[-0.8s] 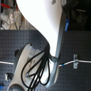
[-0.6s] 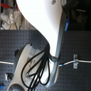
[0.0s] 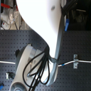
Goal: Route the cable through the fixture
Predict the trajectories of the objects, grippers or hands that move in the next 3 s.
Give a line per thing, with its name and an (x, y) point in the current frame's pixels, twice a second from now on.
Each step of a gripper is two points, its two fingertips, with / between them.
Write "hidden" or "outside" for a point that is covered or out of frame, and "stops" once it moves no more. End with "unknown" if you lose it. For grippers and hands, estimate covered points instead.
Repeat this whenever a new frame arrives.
white cable: (45, 65) (45, 65) (45, 65) (45, 64) (45, 63) (45, 62) (45, 60)
robot gripper: (39, 65)/(38, 67) (41, 65)/(40, 67) (40, 63)/(39, 65) (38, 61)/(38, 63) (38, 58)/(37, 60) (36, 56)/(35, 58) (34, 52)/(33, 54)

